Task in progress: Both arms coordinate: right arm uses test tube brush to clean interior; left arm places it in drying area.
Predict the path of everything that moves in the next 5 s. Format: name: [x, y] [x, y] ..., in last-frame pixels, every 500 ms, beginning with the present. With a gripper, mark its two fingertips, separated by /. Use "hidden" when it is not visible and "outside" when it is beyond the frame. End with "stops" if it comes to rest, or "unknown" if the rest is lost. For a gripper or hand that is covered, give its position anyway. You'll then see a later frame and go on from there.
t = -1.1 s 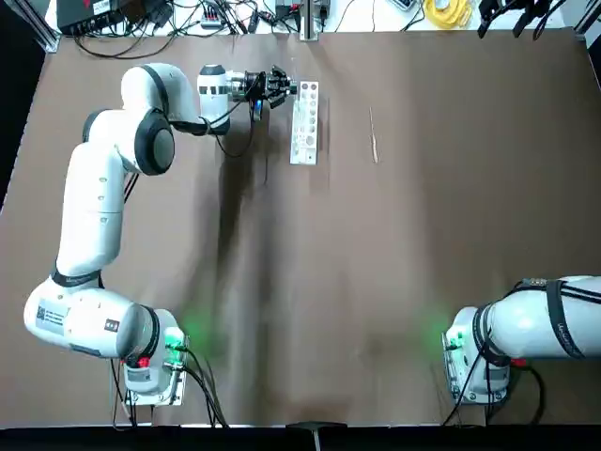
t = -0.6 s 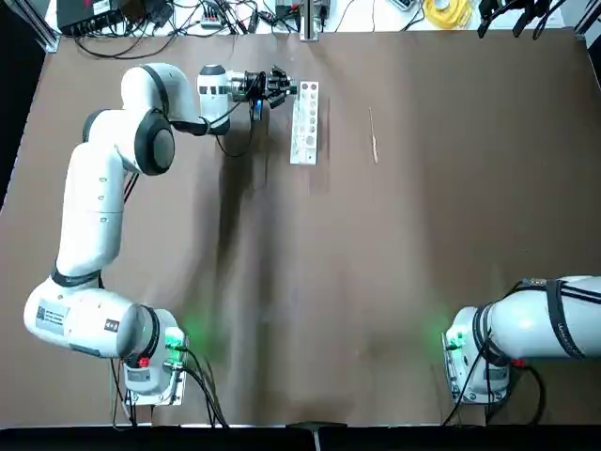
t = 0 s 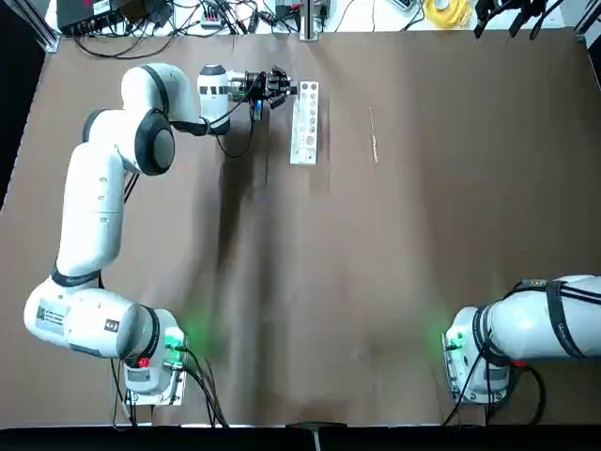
left gripper: [297, 87]/[297, 92] [296, 83]/[296, 88] [296, 79]/[296, 84] [296, 77]/[296, 81] stops

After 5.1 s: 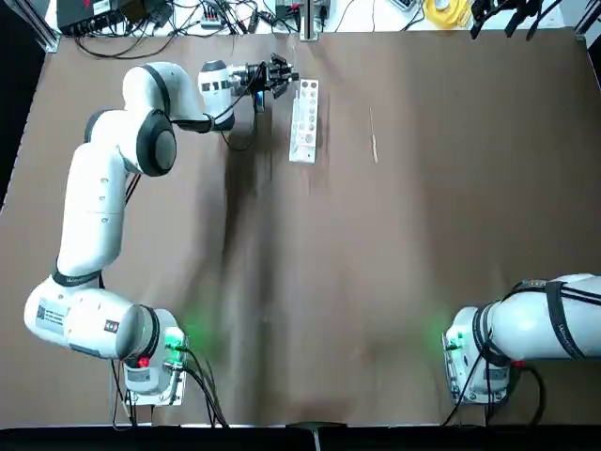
clear glass test tube: [296, 70] [296, 71] [296, 74] [297, 77] [297, 79] stops
left gripper: [298, 74]/[298, 79] [298, 75]/[298, 80] [298, 78]/[298, 83] [298, 81]/[298, 86] [298, 83]/[298, 87] [298, 87]/[298, 91] [282, 81]/[279, 85] [253, 68]/[244, 69] [225, 54]/[208, 53] outside outside

